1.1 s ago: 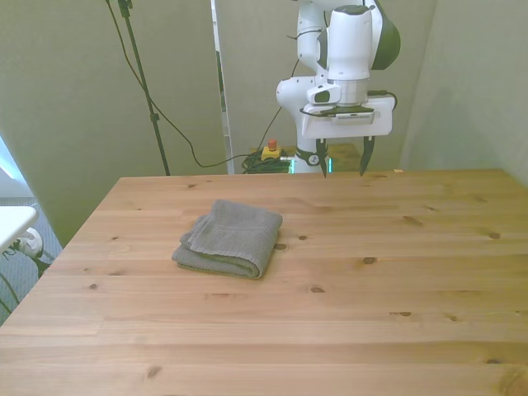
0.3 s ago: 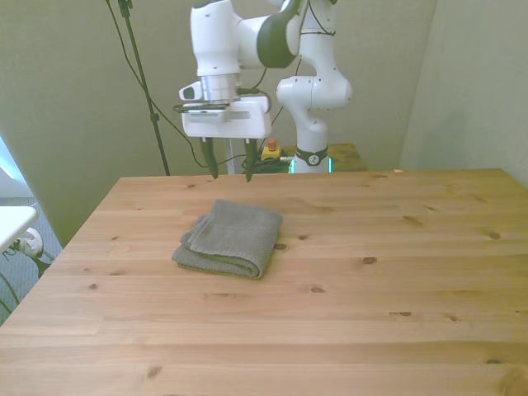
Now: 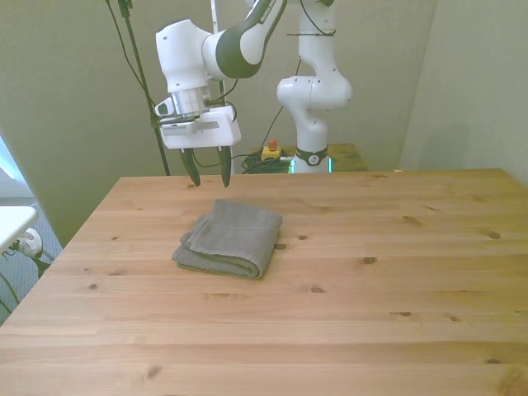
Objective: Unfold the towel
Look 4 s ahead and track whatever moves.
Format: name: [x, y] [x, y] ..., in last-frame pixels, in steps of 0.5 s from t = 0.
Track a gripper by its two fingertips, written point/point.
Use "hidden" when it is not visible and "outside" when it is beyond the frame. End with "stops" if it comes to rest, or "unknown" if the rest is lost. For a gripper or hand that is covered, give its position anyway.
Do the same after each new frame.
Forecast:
gray towel: [230, 239] [230, 239] [230, 239] [230, 239] [230, 239] [230, 240] [235, 238] [273, 248] [285, 249]
gripper: [199, 183]/[225, 183] [203, 208]/[229, 203] [215, 214]/[241, 207] [212, 214]/[238, 206] [215, 212]/[231, 207] [215, 206]/[219, 205] [241, 196]/[241, 196] [339, 207]/[339, 207] [352, 216]/[352, 216]

